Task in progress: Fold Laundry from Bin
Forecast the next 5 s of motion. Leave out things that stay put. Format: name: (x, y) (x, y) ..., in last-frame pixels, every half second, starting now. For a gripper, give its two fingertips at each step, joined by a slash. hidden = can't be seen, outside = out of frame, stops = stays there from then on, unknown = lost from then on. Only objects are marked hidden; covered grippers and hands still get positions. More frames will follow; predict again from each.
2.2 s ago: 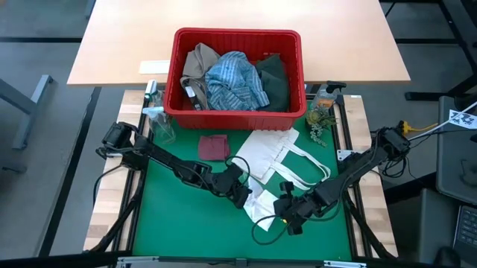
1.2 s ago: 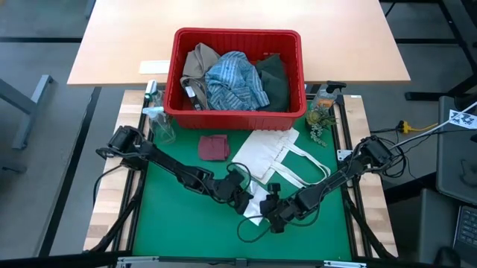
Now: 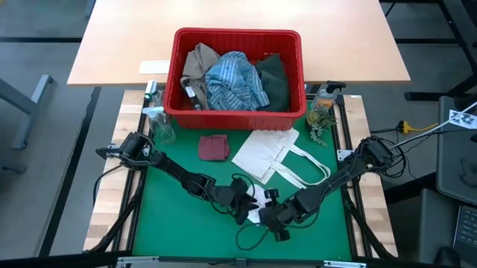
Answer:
small white garment with tag: (256, 204) (255, 205) (255, 203) (254, 203) (254, 203) (256, 205) (258, 208) (260, 211) (262, 213) (264, 213) (266, 211)
robot's left gripper: (257, 202)/(259, 208) (258, 206)/(257, 213) (244, 200)/(244, 208) (242, 200)/(242, 207) (242, 200)/(241, 207) (242, 199)/(242, 206) (243, 198)/(243, 205) (250, 208)/(250, 215) (249, 212)/(249, 220) (250, 214)/(249, 221) (259, 208)/(259, 216)
robot's right gripper: (265, 221)/(264, 214) (267, 217)/(266, 210) (252, 218)/(251, 211) (247, 209)/(246, 203) (249, 211)/(248, 204) (249, 208)/(249, 207) (259, 223)/(259, 221) (264, 224)/(263, 223) (268, 227)/(268, 225) (278, 230)/(274, 221) (286, 225)/(282, 215)

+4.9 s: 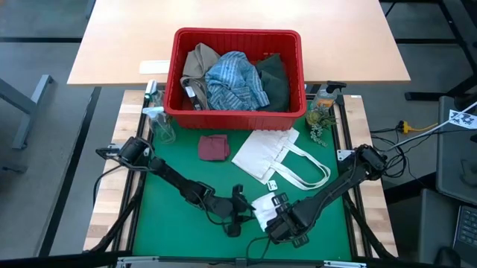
robot's left gripper: (256, 211)/(256, 218) (260, 203)/(261, 210) (257, 195)/(258, 202) (259, 192)/(260, 199) (257, 205)/(257, 214) (250, 222)/(249, 231) (254, 212)/(253, 220) (258, 205)/(259, 213) (259, 208)/(259, 215) stops
robot's right gripper: (287, 226)/(283, 216) (274, 219)/(271, 209) (279, 215)/(277, 206) (279, 214)/(277, 205) (266, 208)/(264, 198) (254, 200)/(253, 191) (252, 191)/(252, 182) (264, 194)/(263, 185) (275, 191)/(274, 182) (294, 180)/(292, 171) (266, 191)/(265, 182)

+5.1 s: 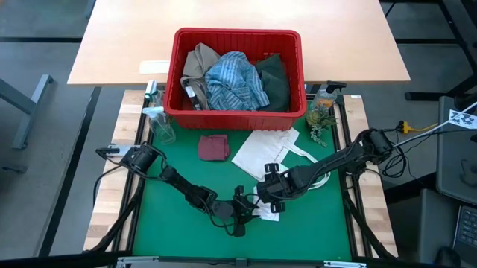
robot's left gripper: (259, 209)/(260, 216) (256, 218)/(255, 226) (256, 222)/(255, 229) (262, 202)/(263, 209) (262, 191)/(263, 198) (256, 190)/(257, 197) (259, 190)/(260, 198) (259, 197)/(259, 204) (259, 197)/(259, 204) (259, 196)/(259, 204) (258, 203)/(258, 210)
robot's right gripper: (265, 193)/(264, 184) (267, 192)/(267, 183) (269, 193)/(269, 184) (271, 206)/(270, 197) (269, 218)/(268, 208) (274, 221)/(272, 212) (277, 221)/(275, 211) (280, 224)/(277, 214) (282, 229)/(277, 220) (277, 224)/(273, 216) (276, 222)/(272, 215)

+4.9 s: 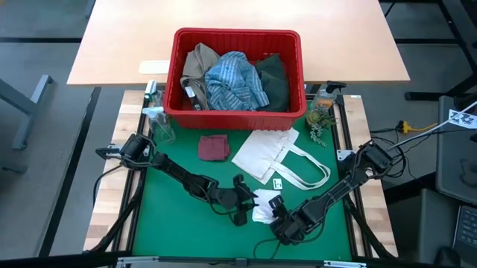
small white garment with tag: (265, 205) (260, 202) (254, 201) (251, 202) (250, 201) (248, 197) (247, 194) (247, 195) (246, 197) (247, 195) (231, 163)
robot's left gripper: (258, 199)/(259, 206) (253, 217)/(252, 225) (251, 212)/(250, 220) (248, 213)/(247, 220) (248, 213)/(247, 221) (247, 207)/(246, 214) (246, 204)/(246, 211) (245, 204)/(245, 208) (245, 206)/(245, 206) (243, 198)/(243, 198) (227, 162)/(227, 162)
robot's right gripper: (277, 223)/(273, 215) (266, 216)/(265, 213) (259, 215)/(258, 214) (255, 216)/(255, 215) (252, 211)/(251, 210) (251, 210)/(251, 210) (247, 207)/(247, 206) (247, 210)/(247, 209) (249, 217)/(249, 213) (256, 214)/(255, 206) (262, 206)/(261, 198)

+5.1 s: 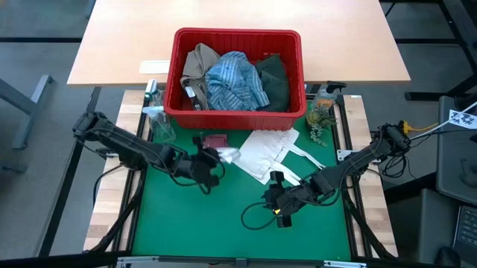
small white garment with tag: (227, 155) (214, 150) (202, 144) (196, 140) (198, 138) (203, 139) (207, 141) (209, 143) stops
robot's left gripper: (224, 155)/(224, 155) (207, 139)/(207, 139) (192, 138)/(192, 138) (194, 136)/(194, 136) (194, 134)/(194, 134) (204, 136)/(204, 136) (210, 137)/(210, 137) (211, 137)/(214, 137) (223, 136)/(227, 138) (225, 142)/(229, 145) (230, 151)/(234, 154)

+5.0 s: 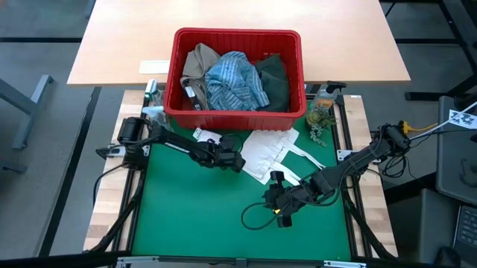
robot's left gripper: (230, 151)/(234, 154) (234, 154)/(238, 157) (224, 149)/(228, 152) (219, 155)/(223, 158) (224, 161)/(227, 164) (224, 164)/(227, 168) (229, 165)/(232, 168) (233, 154)/(236, 157) (227, 150)/(230, 153) (224, 151)/(228, 153) (229, 155)/(232, 158)
robot's right gripper: (263, 206)/(262, 197) (263, 205)/(262, 197) (263, 206)/(262, 197) (263, 206)/(262, 197) (263, 205)/(262, 197) (263, 205)/(262, 197) (263, 206)/(262, 197) (262, 206)/(261, 198) (267, 205)/(266, 197) (275, 196)/(274, 188) (276, 193)/(275, 185)

